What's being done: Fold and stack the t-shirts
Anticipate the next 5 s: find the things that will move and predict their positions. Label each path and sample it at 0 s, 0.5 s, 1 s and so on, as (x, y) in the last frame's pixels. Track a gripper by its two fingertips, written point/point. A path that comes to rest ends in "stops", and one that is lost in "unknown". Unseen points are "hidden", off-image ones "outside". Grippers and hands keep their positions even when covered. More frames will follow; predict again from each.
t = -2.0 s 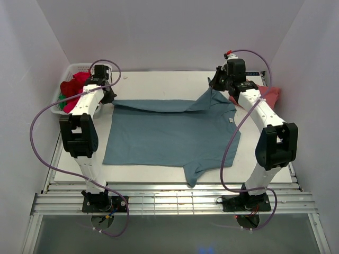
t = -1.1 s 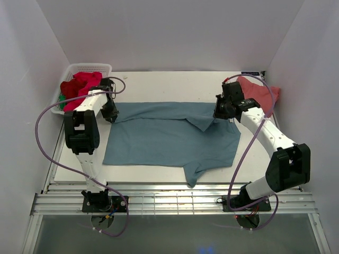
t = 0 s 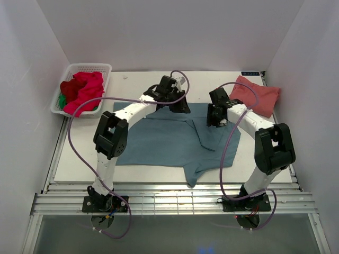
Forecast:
robot's left gripper: (188, 112)/(190, 112) (190, 127)/(193, 127) (197, 128)/(198, 127) (198, 127)/(200, 127) (197, 129)/(199, 129) (196, 130)/(198, 130) (195, 132)/(197, 131) (194, 133)/(196, 133) (192, 133)/(194, 133) (193, 132)/(195, 132) (200, 124)/(202, 124)
robot's right gripper: (209, 125)/(216, 126) (208, 130)/(214, 131) (210, 142)/(216, 143) (212, 149)/(212, 149) (209, 146)/(215, 146) (210, 147)/(212, 147) (211, 146)/(211, 146) (199, 142)/(206, 142) (202, 140)/(202, 140) (202, 125)/(203, 125) (213, 124)/(215, 124)

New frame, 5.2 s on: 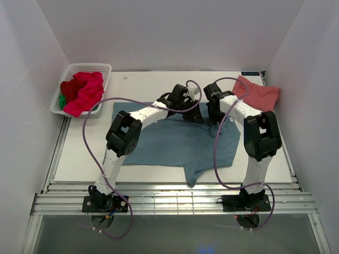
robot's left gripper: (203, 124)/(205, 123) (203, 132)/(208, 132) (201, 123)/(207, 124) (202, 124)/(207, 125) (203, 126)/(203, 126) (201, 127)/(201, 127) (199, 126)/(199, 126) (190, 137)/(190, 137) (184, 133)/(184, 134) (186, 117)/(186, 117) (172, 103)/(172, 103)
robot's right gripper: (215, 124)/(219, 123) (213, 124)/(221, 123) (213, 123)/(222, 122) (215, 124)/(225, 124) (217, 127)/(227, 128) (218, 127)/(227, 127) (217, 127)/(227, 127) (218, 129)/(228, 129) (219, 134)/(225, 135) (212, 133)/(217, 134) (213, 136)/(219, 137)

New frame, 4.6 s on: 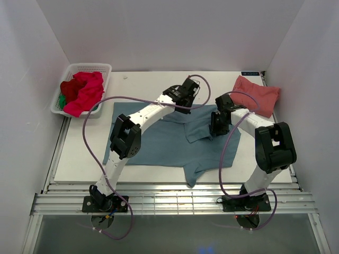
blue-grey t-shirt: (175, 137) (175, 137) (175, 137) (175, 137) (175, 137) (175, 137) (175, 137) (175, 137) (175, 137) (175, 137) (169, 130)
robot's left gripper: (184, 112)/(185, 112) (173, 105)/(173, 105) (175, 111)/(175, 111) (174, 111)/(175, 111) (173, 111)/(173, 111) (173, 112)/(173, 112) (174, 112)/(174, 112) (170, 108)/(172, 108) (129, 95)/(129, 95) (127, 114)/(127, 114) (119, 109)/(119, 109)
robot's right gripper: (211, 134)/(217, 134) (212, 136)/(218, 137) (208, 137)/(214, 138) (208, 137)/(210, 138) (208, 139)/(209, 139) (215, 137)/(215, 137) (226, 139)/(226, 139) (221, 133)/(230, 134) (218, 109)/(218, 109) (224, 105)/(224, 105) (219, 100)/(219, 100)

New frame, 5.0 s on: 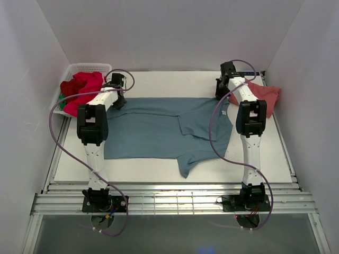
blue-grey t-shirt: (168, 130) (168, 124) stops
robot's left gripper: (119, 108)/(119, 108) (122, 99)/(122, 99) (121, 93)/(126, 91) (170, 123)/(174, 124) (138, 134)/(144, 133) (110, 139)/(116, 137) (89, 144)/(95, 141) (93, 143)/(99, 140) (96, 141)/(97, 140) stops
robot's right gripper: (219, 99)/(219, 99) (222, 96)/(224, 96) (208, 89)/(213, 89) (205, 135)/(209, 135) (201, 155)/(206, 154) (194, 157)/(198, 156) (188, 160)/(193, 158) (187, 161)/(192, 159) (182, 166)/(190, 163) (179, 166)/(184, 163) (176, 162)/(179, 160)

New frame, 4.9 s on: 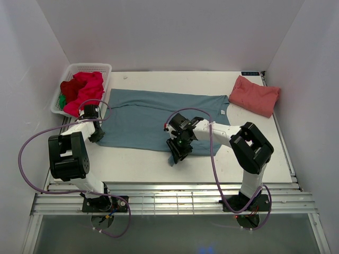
blue-grey t-shirt: (167, 123) (167, 122) (167, 120) (166, 117) (165, 114) stops
robot's left gripper: (97, 140)/(98, 140) (97, 140)/(98, 140) (99, 139)/(100, 139) (105, 111)/(106, 111) (107, 109)/(107, 108) (113, 111)/(117, 109) (112, 113)/(117, 111) (115, 115)/(116, 115) (115, 114)/(115, 114) (113, 112)/(113, 112) (111, 109)/(111, 109)
robot's right gripper: (175, 162)/(180, 160) (179, 157)/(179, 157) (181, 141)/(181, 141) (184, 126)/(184, 126) (190, 112)/(190, 112) (190, 113)/(190, 113) (190, 113)/(190, 113) (190, 113)/(190, 113) (190, 113)/(190, 113) (191, 113)/(191, 113) (195, 110)/(195, 110)

